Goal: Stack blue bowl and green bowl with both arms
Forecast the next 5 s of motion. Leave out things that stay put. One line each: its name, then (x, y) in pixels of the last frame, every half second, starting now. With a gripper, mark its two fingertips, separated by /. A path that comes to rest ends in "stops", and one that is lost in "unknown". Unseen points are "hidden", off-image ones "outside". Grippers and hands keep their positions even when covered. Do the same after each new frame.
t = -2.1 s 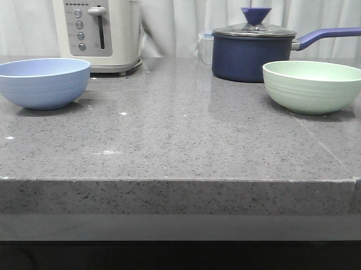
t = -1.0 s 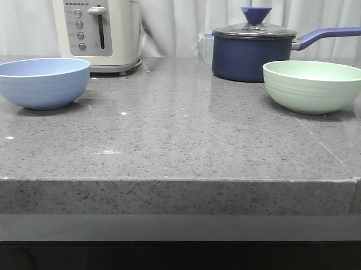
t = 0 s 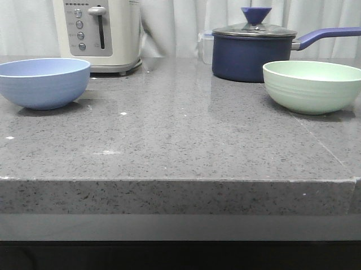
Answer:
green bowl: (314, 87) (314, 87) (314, 87) (314, 87) (314, 87) (314, 87) (314, 87) (275, 76) (211, 59) (187, 79) (187, 88)
right gripper: outside outside outside outside outside (336, 79)/(360, 80) (344, 87)/(359, 88) (307, 77)/(316, 78) (243, 58)/(251, 59) (220, 76)/(227, 76) (214, 78)/(233, 78)

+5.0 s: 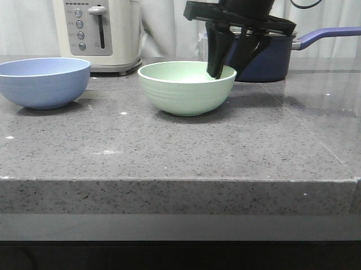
blue bowl: (42, 83) (42, 83) (42, 83) (42, 83) (42, 83) (42, 83) (42, 83) (42, 83) (43, 82) (65, 76) (120, 65)
left gripper: outside outside outside outside outside outside outside (15, 74)/(0, 77) (16, 79)/(3, 83) (41, 73)/(30, 78) (96, 62)/(85, 66)
right gripper: (214, 78)/(233, 78) (243, 59)/(260, 61) (272, 62)/(283, 67) (242, 88)/(251, 94) (240, 92)/(249, 98) stops

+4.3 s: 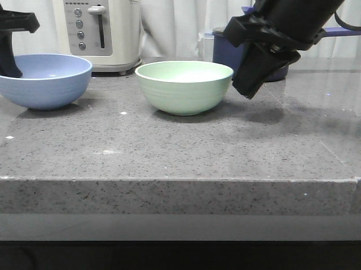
blue bowl: (43, 81) (98, 70) (153, 58) (186, 54) (184, 60) (183, 65) stops
left gripper: (19, 77)/(8, 82) (74, 66)/(63, 71) (129, 55)/(118, 60) (162, 48)/(151, 53) outside outside outside outside outside outside outside

